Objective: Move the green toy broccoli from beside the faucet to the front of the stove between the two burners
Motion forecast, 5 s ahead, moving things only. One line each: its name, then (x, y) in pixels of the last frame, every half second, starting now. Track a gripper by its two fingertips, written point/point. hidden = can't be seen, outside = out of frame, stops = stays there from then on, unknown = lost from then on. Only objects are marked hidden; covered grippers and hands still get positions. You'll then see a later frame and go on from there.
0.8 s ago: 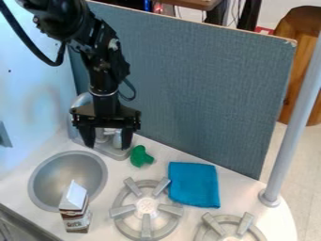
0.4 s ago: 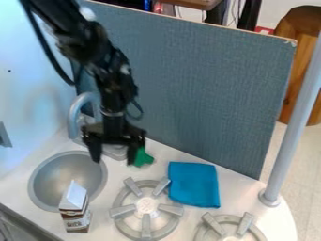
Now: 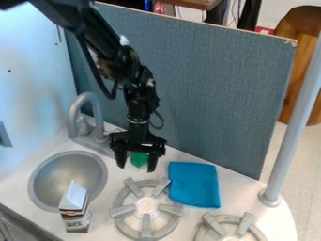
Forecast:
green toy broccoli: (141, 156) (141, 156) (141, 156) (141, 156) (140, 156) (137, 155) (137, 157) (145, 149) (152, 152) (176, 197) (167, 221)
black robot gripper: (121, 168)/(150, 172) (125, 155)/(153, 161) (116, 140)/(143, 145) (117, 144)/(143, 148) (122, 149)/(146, 152) (124, 156)/(147, 158) (127, 158)/(146, 160) (134, 149)/(152, 149) (140, 152)/(158, 152) (164, 192)/(183, 198) (155, 215)/(174, 224)

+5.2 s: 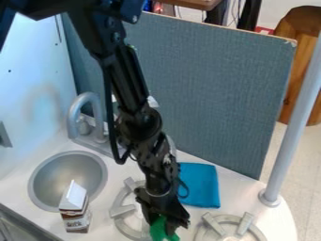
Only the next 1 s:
green toy broccoli: (163, 231) (176, 236) (182, 237)
black robot gripper: (152, 225)/(170, 235) (166, 233)/(185, 239) (171, 229)/(195, 239)

